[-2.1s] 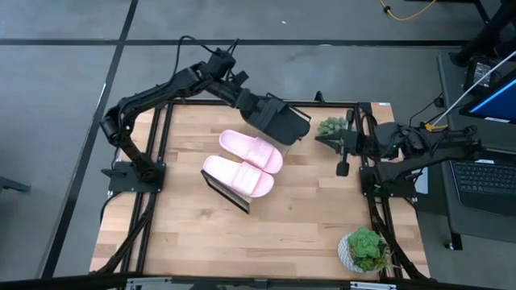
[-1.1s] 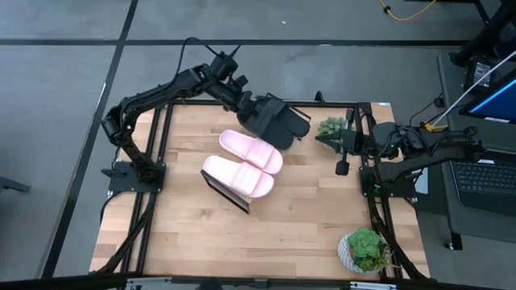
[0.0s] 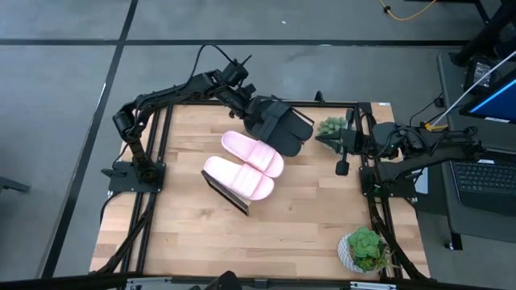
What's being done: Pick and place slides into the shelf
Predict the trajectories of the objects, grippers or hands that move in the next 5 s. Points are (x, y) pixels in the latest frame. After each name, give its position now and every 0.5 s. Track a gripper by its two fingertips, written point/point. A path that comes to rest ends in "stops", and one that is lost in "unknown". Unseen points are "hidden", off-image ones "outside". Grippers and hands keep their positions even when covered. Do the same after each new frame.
robot's left gripper: (262, 123)/(263, 123) (258, 123)/(261, 123) (257, 121)/(261, 120) (255, 116)/(259, 115) (256, 99)/(258, 99) (248, 86)/(249, 90) (231, 94)/(232, 101) (232, 100)/(232, 107) stops
robot's right gripper: (316, 138)/(316, 138) (316, 139)/(316, 138) (316, 139)/(316, 138) (316, 138)/(316, 138) (308, 141)/(308, 141) (291, 147)/(291, 147) (280, 145)/(280, 145) (273, 134)/(273, 134) (273, 138)/(273, 138) (273, 137)/(273, 137) (273, 131)/(273, 131)

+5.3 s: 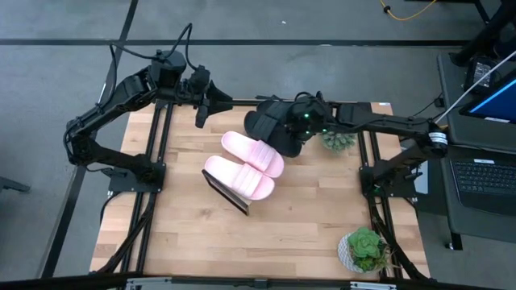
robot's left gripper: (232, 100)/(232, 108) (232, 97)/(232, 105) (233, 109)/(235, 116) (225, 115)/(228, 122) (224, 136)/(224, 138) (221, 152)/(221, 152) (211, 146)/(211, 146) stops
robot's right gripper: (277, 131)/(277, 130) (290, 122)/(290, 122) (294, 128)/(294, 128) (293, 144)/(293, 144) (291, 160)/(291, 160) (293, 174)/(293, 174) (294, 175)/(294, 175) (309, 164)/(309, 164) (324, 165)/(324, 165) (323, 169)/(323, 169) (321, 169)/(321, 169)

